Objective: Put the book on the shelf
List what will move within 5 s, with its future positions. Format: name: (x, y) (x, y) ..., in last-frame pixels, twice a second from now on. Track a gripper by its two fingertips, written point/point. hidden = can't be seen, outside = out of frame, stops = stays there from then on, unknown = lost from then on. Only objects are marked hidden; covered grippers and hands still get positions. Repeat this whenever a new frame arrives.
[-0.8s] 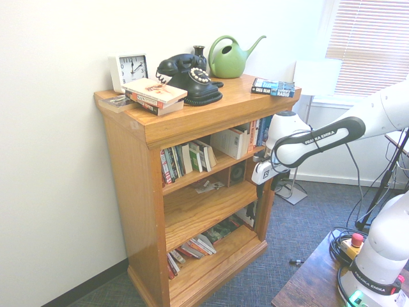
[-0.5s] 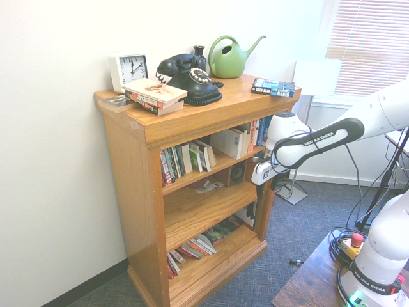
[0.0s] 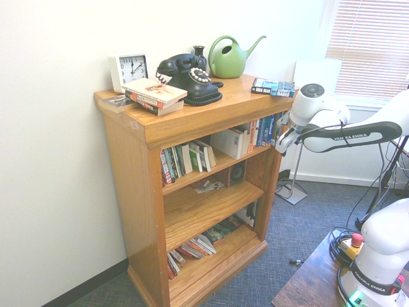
blue Greg Bear paperback book: (273, 88) (273, 88) (273, 88) (273, 88) (273, 88) (273, 88) (273, 88) (276, 85) (284, 95) (277, 131) (257, 153)
Franka robot gripper: (281, 157)/(291, 147) (295, 122)/(300, 105) (288, 111)/(293, 94) (283, 103)/(286, 85) (282, 102)/(285, 85) (281, 101)/(285, 84) (281, 95)/(283, 86) (284, 91)/(286, 84) (292, 100)/(294, 95) (284, 137)/(287, 133) (262, 158)/(266, 155)

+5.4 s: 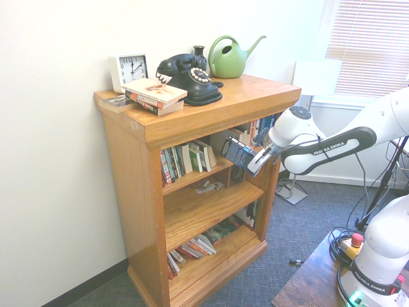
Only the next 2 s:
blue Greg Bear paperback book: (240, 155) (227, 150) (219, 148) (216, 149) (213, 149)
Franka robot gripper: (245, 160)/(249, 157) (229, 154)/(234, 151) (220, 152)/(225, 150) (214, 151)/(222, 148) (210, 150)/(220, 146)

